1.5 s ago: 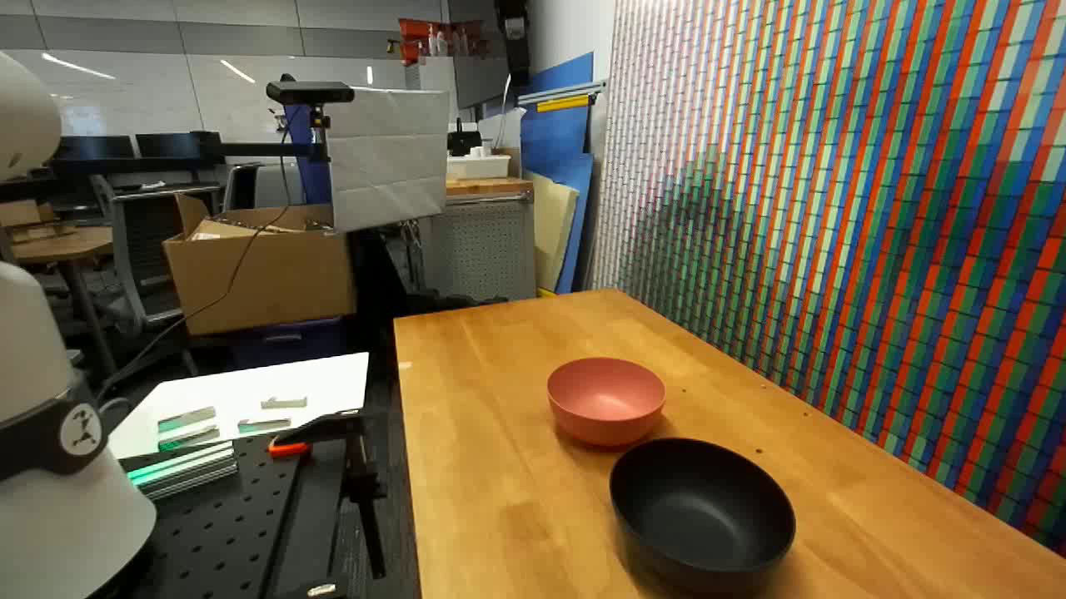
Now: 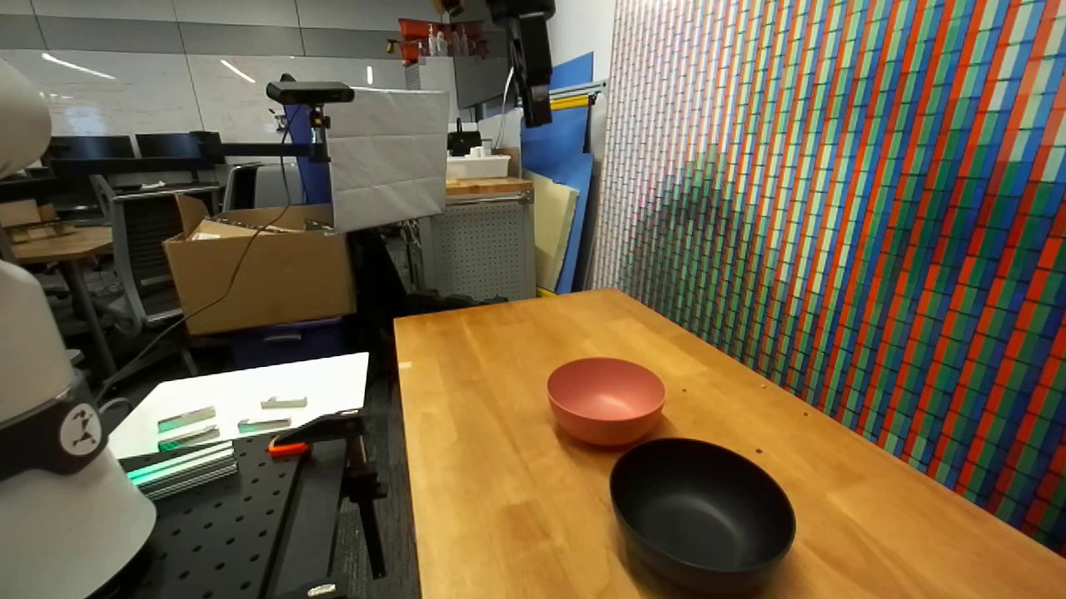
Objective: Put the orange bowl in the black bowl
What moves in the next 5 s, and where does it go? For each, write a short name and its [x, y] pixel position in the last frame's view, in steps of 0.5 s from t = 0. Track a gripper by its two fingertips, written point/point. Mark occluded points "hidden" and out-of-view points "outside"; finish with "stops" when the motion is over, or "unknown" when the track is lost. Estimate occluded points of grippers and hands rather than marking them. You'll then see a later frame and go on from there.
orange bowl: [606, 401] [606, 401] [606, 401] [606, 401] [606, 401] [606, 401] [608, 403] [610, 404] [613, 407] [626, 403] [647, 366]
gripper: [545, 125]/[536, 129] [554, 207]/[542, 201] [561, 265]/[544, 257] [574, 291]/[554, 282] [589, 319]/[569, 308] [595, 348]/[575, 336] [599, 369]/[578, 355] [596, 375]/[583, 365] [595, 375]/[593, 374] [605, 376]/[603, 374] [623, 326]/[620, 325]

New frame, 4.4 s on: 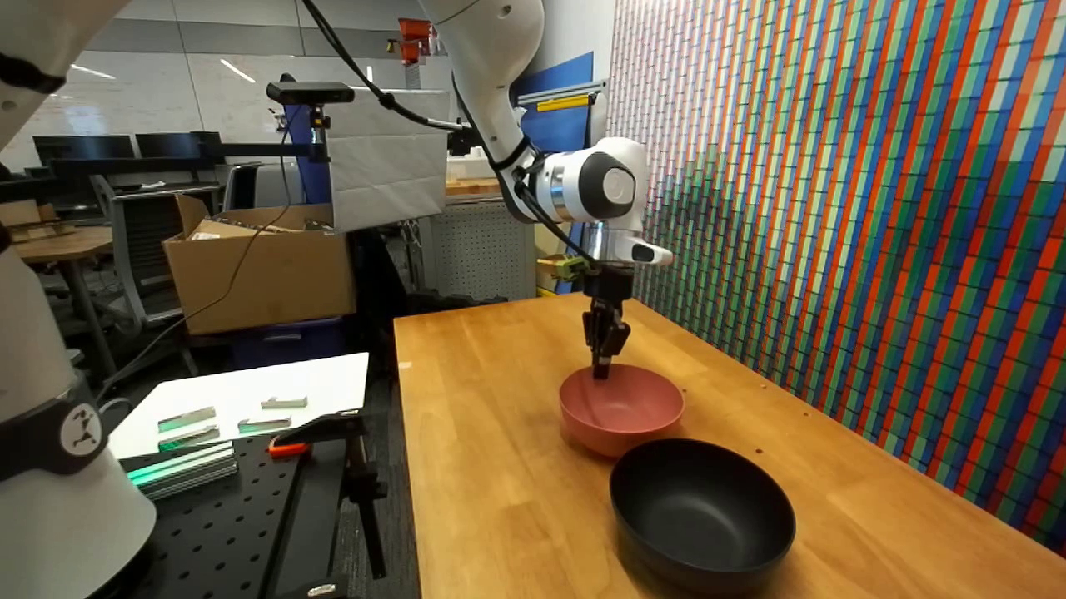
orange bowl: [621, 411] [643, 370] [663, 354] [683, 340] [690, 344] [688, 418] [693, 491] stops
gripper: [602, 379]/[599, 377] [620, 336]/[617, 335] [631, 296]/[629, 296] [656, 284]/[653, 284] [664, 299]/[661, 299] [651, 327]/[649, 327] [642, 352]/[640, 351] [628, 351]/[626, 350] [630, 312]/[619, 308] [640, 255]/[616, 248] [651, 225]/[623, 217]

